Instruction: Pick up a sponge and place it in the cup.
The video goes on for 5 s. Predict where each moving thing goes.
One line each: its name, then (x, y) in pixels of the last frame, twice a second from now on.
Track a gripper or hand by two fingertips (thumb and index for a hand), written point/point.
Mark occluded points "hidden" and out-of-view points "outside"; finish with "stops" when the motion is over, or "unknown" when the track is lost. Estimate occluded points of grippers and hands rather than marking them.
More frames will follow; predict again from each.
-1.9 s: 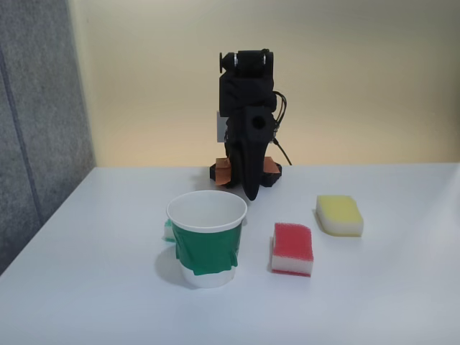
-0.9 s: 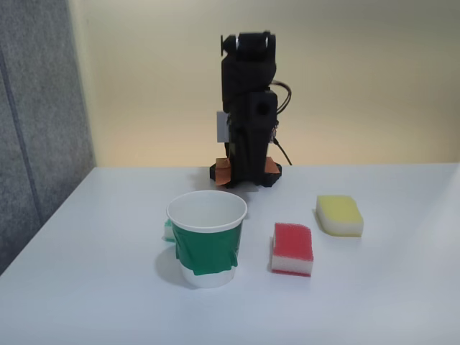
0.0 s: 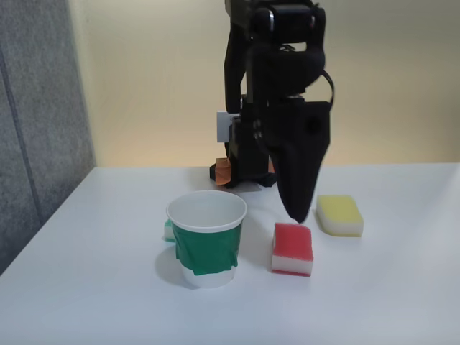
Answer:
red and white sponge: (292, 249) (288, 246) (274, 233) (272, 228) (273, 228) (277, 228) (297, 238) (318, 247) (316, 240) (287, 163) (208, 129)
black robot gripper: (295, 218)/(301, 222) (297, 237)/(318, 245) (273, 217)/(325, 232) (260, 191)/(312, 203) (257, 201)/(308, 213) (261, 214)/(308, 227) (279, 232)/(308, 243) (297, 251)/(308, 259) (295, 241)/(305, 250) (267, 158)/(272, 164) (183, 115)/(186, 121)

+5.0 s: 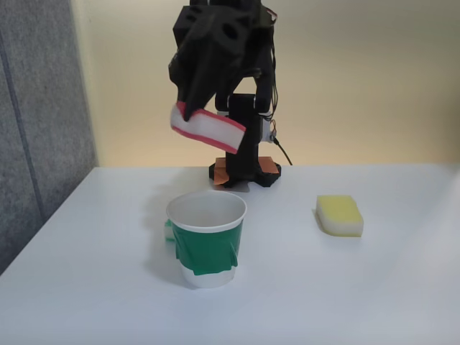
red and white sponge: (208, 129) (222, 183) (262, 309) (272, 338) (272, 338) (272, 338) (272, 338) (272, 338) (272, 341) (229, 290) (211, 230)
black robot gripper: (183, 115)/(186, 121) (190, 156)/(207, 145) (185, 184)/(211, 168) (249, 157)/(259, 156) (276, 160)/(280, 162) (266, 195)/(270, 197) (262, 204)/(265, 206) (257, 205)/(260, 206) stops
human hand: outside outside outside outside outside outside outside (346, 299)/(305, 305) (325, 336)/(306, 339) (250, 286)/(243, 270) (209, 195)/(186, 179)

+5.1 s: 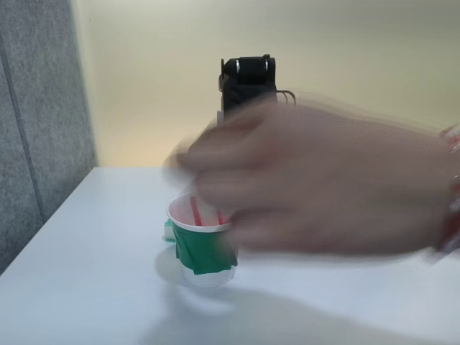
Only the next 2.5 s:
red and white sponge: (208, 218) (210, 234) stops

